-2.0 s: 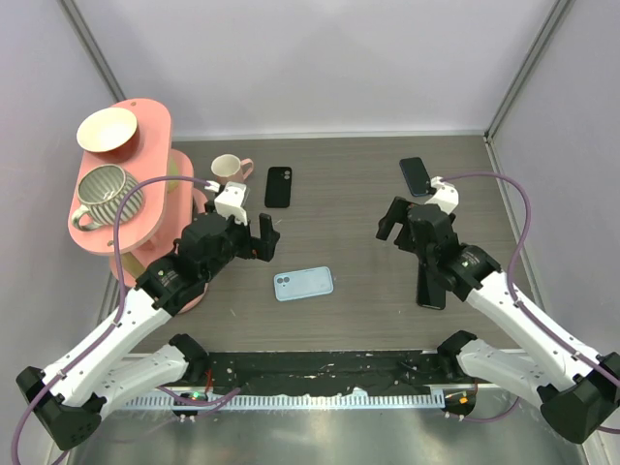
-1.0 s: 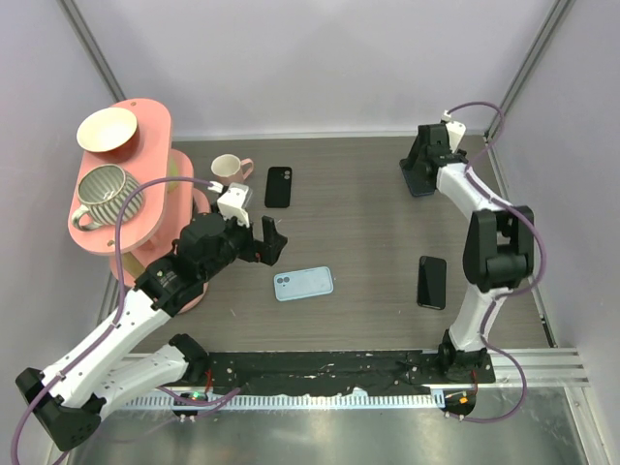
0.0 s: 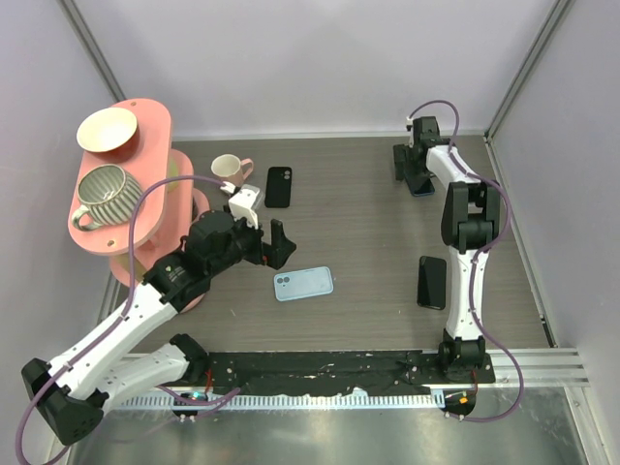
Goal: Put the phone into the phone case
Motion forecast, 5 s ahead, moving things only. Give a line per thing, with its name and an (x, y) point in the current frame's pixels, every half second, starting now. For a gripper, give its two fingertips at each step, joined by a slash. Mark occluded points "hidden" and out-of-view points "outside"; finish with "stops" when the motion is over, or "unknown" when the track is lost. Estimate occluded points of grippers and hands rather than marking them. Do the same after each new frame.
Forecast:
dark blue phone: (417, 176) (418, 176) (418, 176) (419, 176) (421, 187) (422, 204) (422, 204) (422, 204) (422, 204) (422, 204) (413, 210)
light blue phone case: (303, 284) (303, 284) (303, 284) (303, 284) (303, 284) (303, 284) (301, 282) (301, 281) (300, 278) (317, 275) (332, 273)
robot's left gripper: (264, 232)/(295, 244) (266, 234)/(297, 246) (268, 235)/(299, 248) (273, 237)/(302, 251) (291, 235)/(313, 262) (309, 254)/(316, 282) (305, 253)/(312, 280) (305, 249)/(311, 265) (302, 260)/(306, 271) (313, 259)/(314, 259) (318, 267)/(326, 264)
robot's right gripper: (403, 179)/(431, 176) (406, 180)/(433, 176) (407, 180)/(433, 177) (410, 180)/(432, 178) (412, 190)/(435, 192) (411, 203)/(434, 209) (411, 203)/(434, 209) (412, 203)/(435, 209) (412, 203)/(435, 209) (411, 203)/(434, 209) (401, 208)/(424, 214)

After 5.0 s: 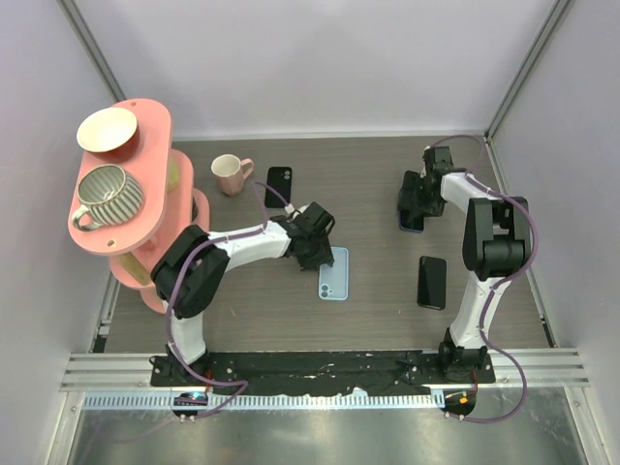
dark blue phone: (412, 210) (381, 217) (347, 243) (334, 260) (333, 269) stops
robot's left gripper: (316, 268)/(330, 263) (306, 228)/(338, 223) (264, 232)/(297, 239) (256, 227)/(289, 236) (255, 227)/(288, 236) (255, 227)/(288, 236) (255, 227)/(288, 236) (255, 227)/(288, 236) (259, 229)/(291, 238) (279, 254)/(302, 258) (300, 277)/(318, 277)
robot's right gripper: (400, 210)/(423, 215) (368, 219)/(393, 223) (329, 246)/(356, 249) (321, 260)/(348, 264) (321, 269)/(348, 272) (324, 270)/(351, 273) (323, 273)/(350, 275) (320, 269)/(349, 272) (321, 265)/(348, 266) (349, 265)/(363, 266) (340, 285)/(362, 283)

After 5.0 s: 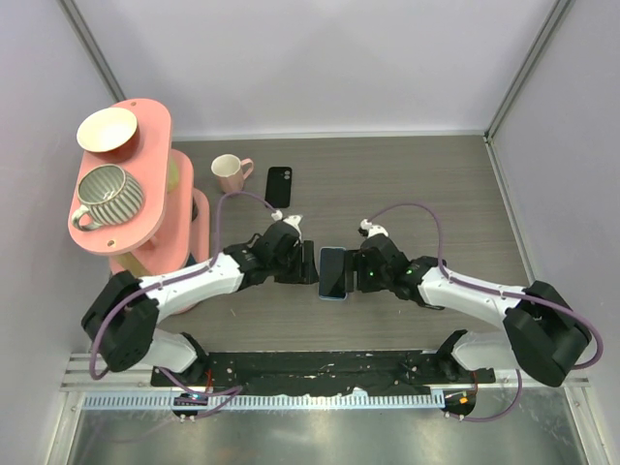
robot's left gripper: (299, 276)/(317, 277) (301, 269)/(318, 266) (302, 269)/(319, 267) (305, 270)/(321, 267) (307, 271)/(321, 268) (311, 273)/(320, 271) (317, 269)/(322, 268) (320, 269)/(324, 268) (322, 269)/(326, 268) stops
robot's right gripper: (341, 284)/(363, 282) (329, 300)/(352, 294) (331, 298)/(351, 291) (333, 295)/(348, 290) (337, 288)/(353, 284) (347, 272)/(359, 271) (340, 268)/(351, 268) (334, 274)/(357, 275) (328, 270)/(350, 271) (330, 269)/(350, 273) (333, 263)/(353, 268)

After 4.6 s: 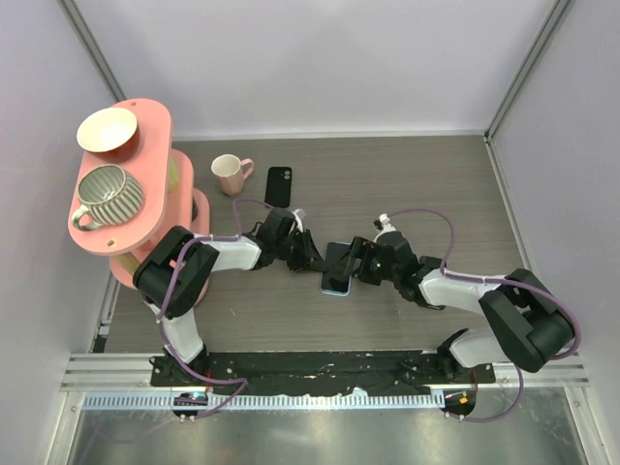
robot's left gripper: (324, 270)/(328, 268) (325, 270)/(329, 268) (325, 270)/(328, 269) (325, 270)/(327, 269) (324, 270)/(327, 269) (324, 270)/(327, 269) (323, 271)/(327, 269) (316, 252)/(333, 249) (324, 255)/(335, 252) (329, 256)/(332, 254) (329, 256)/(334, 252)
robot's right gripper: (332, 268)/(351, 274) (335, 266)/(356, 271) (334, 266)/(356, 270) (330, 260)/(350, 265) (332, 259)/(349, 266) (334, 266)/(345, 271) (337, 269)/(339, 271) (348, 263)/(350, 264) (343, 259)/(343, 260) (342, 266)/(342, 268) (343, 265)/(342, 267)

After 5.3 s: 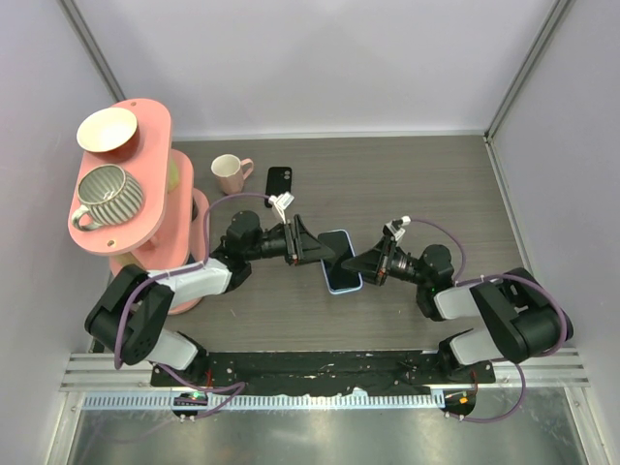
robot's left gripper: (328, 256)/(334, 253) (333, 250)/(333, 250) (329, 253)/(332, 251) (330, 269)/(334, 266) (332, 270)/(332, 270) (330, 271)/(332, 270) (320, 258)/(327, 256) (322, 254)/(328, 253) (325, 252)/(326, 252) (319, 252)/(324, 252) (318, 248)/(328, 247)

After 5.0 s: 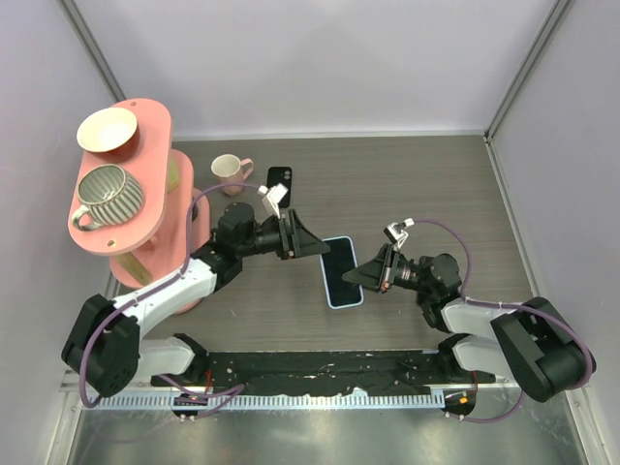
dark blue phone: (341, 272) (340, 273) (340, 270) (343, 265) (347, 257) (345, 225) (348, 240) (352, 245) stops
light blue phone case: (341, 272) (340, 273) (340, 270) (343, 265) (347, 257) (346, 225) (349, 240) (353, 246) stops
robot's left gripper: (320, 248)/(329, 246) (329, 249)/(329, 248) (328, 246)/(329, 246) (309, 225)/(329, 232) (292, 230)/(316, 242) (292, 230)/(315, 243) (289, 229)/(313, 241) (288, 227)/(312, 240) (281, 231)/(307, 239) (276, 192)/(299, 198) (282, 193)/(299, 200)
robot's right gripper: (343, 276)/(343, 277) (342, 276)/(341, 278) (341, 273)/(341, 274) (345, 268)/(345, 268) (351, 264)/(354, 265) (344, 225)/(347, 226) (347, 242)/(352, 244) (359, 243)/(376, 249) (379, 232)/(404, 240) (389, 249)/(404, 254) (389, 249)/(402, 253)

